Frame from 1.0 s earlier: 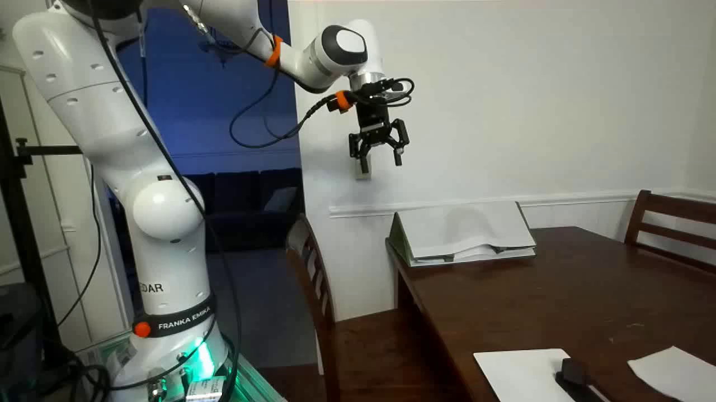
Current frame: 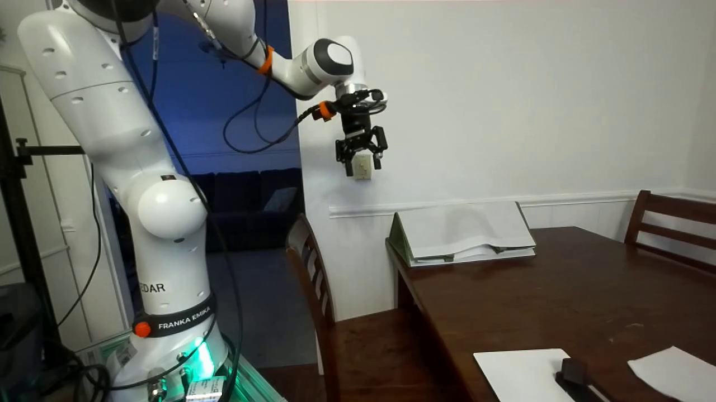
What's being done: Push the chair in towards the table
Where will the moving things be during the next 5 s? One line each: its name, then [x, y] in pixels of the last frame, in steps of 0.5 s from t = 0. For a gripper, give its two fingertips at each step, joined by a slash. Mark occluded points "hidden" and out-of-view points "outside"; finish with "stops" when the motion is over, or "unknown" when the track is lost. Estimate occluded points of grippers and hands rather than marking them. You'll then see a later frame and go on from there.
gripper: [378, 169]/[353, 176] [312, 178]/[299, 179] [275, 188]/[272, 191] [274, 190]/[271, 193] [274, 199]/[275, 198] [260, 224]/[266, 222] [261, 239]/[269, 236] [269, 241]/[277, 235] [279, 249]/[284, 244] [287, 252]/[287, 251] [291, 254]/[291, 254]

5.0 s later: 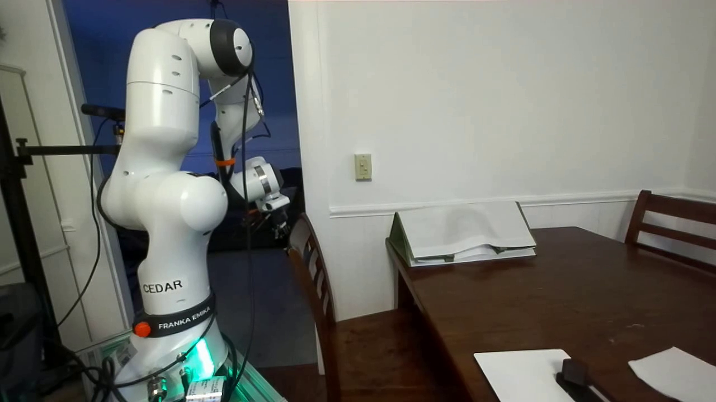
dark wooden chair: [357, 341] [362, 341] [378, 339] [397, 338] [416, 337] [427, 336] stops
gripper: [291, 254]/[291, 254] [297, 255]/[298, 254] [312, 255]/[312, 254] [332, 254]/[332, 253] [354, 251]/[354, 250] [367, 246]/[368, 245] [369, 245]/[369, 245] [371, 242]/[372, 242] [372, 242]/[372, 241] [364, 238]/[365, 237] [338, 219]/[339, 213]

